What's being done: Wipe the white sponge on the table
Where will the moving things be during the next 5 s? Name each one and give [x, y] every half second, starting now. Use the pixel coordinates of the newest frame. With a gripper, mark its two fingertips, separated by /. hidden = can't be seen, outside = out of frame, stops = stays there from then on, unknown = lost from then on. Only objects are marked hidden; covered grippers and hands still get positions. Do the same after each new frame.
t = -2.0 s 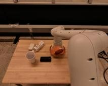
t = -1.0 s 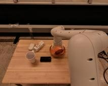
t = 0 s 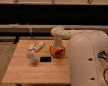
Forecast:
robot's right gripper: [52, 49]/[62, 49] [52, 49]/[62, 49] [46, 47]/[57, 46] [37, 46]/[48, 43] [28, 46]/[39, 42] [22, 49]/[32, 44] [22, 49]/[32, 44] [22, 49]/[32, 44] [23, 49]/[32, 44] [23, 49]/[32, 44] [26, 48]/[35, 43]

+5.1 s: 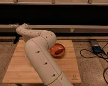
white sponge: hidden hidden hidden [31, 47] [30, 47] [29, 48] [27, 48] [24, 49] [23, 49] hidden hidden
robot's right gripper: [26, 48]/[35, 43] [27, 49]/[36, 44] [27, 50]/[35, 46] [29, 50]/[34, 48] [29, 49]/[30, 49] [27, 51]/[27, 51] [26, 51]/[27, 51] [23, 52]/[23, 51] [21, 53]/[22, 53] [21, 55]/[21, 54] [21, 56]/[21, 56]

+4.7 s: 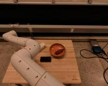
robot's right gripper: [20, 56]/[21, 56] [21, 56]/[22, 56] [24, 56]/[24, 56] [26, 54]/[26, 54] [28, 53]/[28, 53] [29, 53]/[30, 52] [29, 51]/[29, 51] [29, 51]/[30, 51] [28, 52]/[29, 51] [25, 54]/[25, 54] [23, 57]/[24, 56]

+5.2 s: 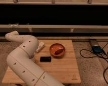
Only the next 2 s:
robot's right gripper: [23, 57]/[23, 57] [23, 57]/[24, 57] [23, 58]/[25, 56] [20, 57]/[27, 50] [19, 57]/[27, 49]

